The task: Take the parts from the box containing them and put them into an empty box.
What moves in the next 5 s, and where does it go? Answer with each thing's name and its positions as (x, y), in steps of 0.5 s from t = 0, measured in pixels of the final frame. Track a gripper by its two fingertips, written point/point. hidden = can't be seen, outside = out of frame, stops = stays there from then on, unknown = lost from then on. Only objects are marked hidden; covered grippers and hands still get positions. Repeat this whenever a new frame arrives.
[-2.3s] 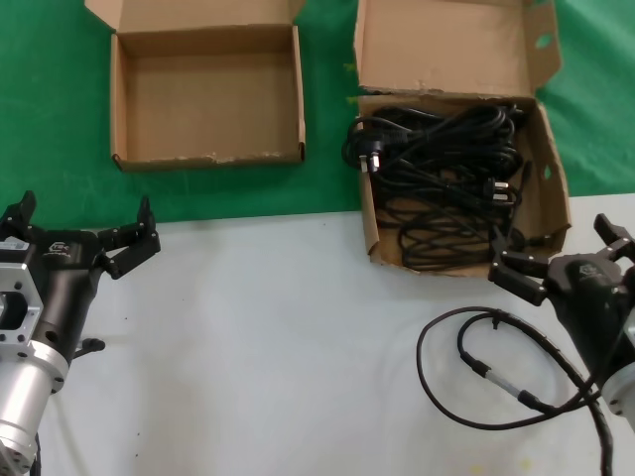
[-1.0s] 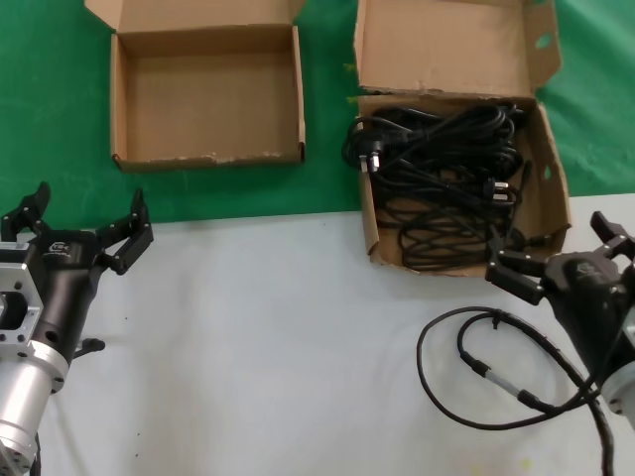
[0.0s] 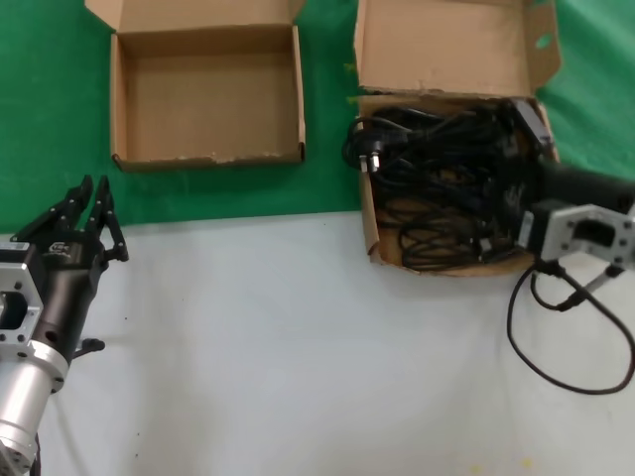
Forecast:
bundled black power cord: (429, 137) (429, 137) (429, 137) (427, 133) (423, 129) (351, 101) (260, 68) (201, 58) (199, 77) (205, 81) (205, 81)
robot's right gripper: (449, 222)/(464, 117) (435, 186)/(430, 88) (422, 167)/(417, 89) (418, 148)/(416, 109) (413, 140)/(412, 121) (400, 68)/(400, 52) (250, 25)/(249, 7) (197, 72)/(195, 57) (202, 89)/(199, 66) (208, 51)/(213, 1) outside

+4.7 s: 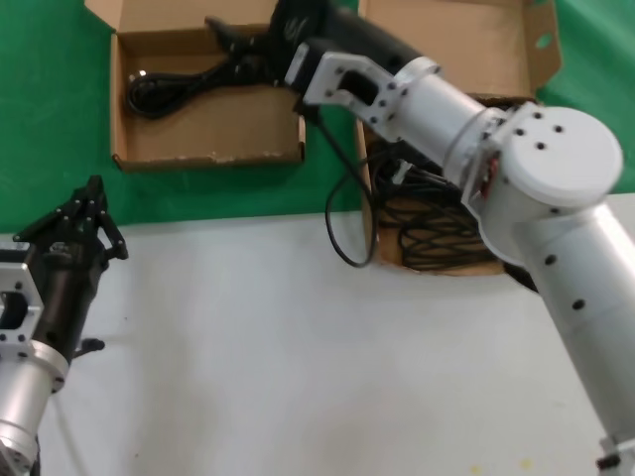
robot's left gripper: (92, 177)/(99, 178) (92, 177)/(99, 178) (91, 178)/(99, 178) (83, 179)/(105, 180) (61, 184)/(121, 186) (41, 192)/(134, 195) (30, 198)/(139, 201) stops
robot's right gripper: (216, 11)/outside outside (343, 17)/outside (371, 65)/outside (403, 114)/(508, 55) (435, 158)/(538, 115) (465, 195)/(568, 167) (492, 226)/(595, 210) stops

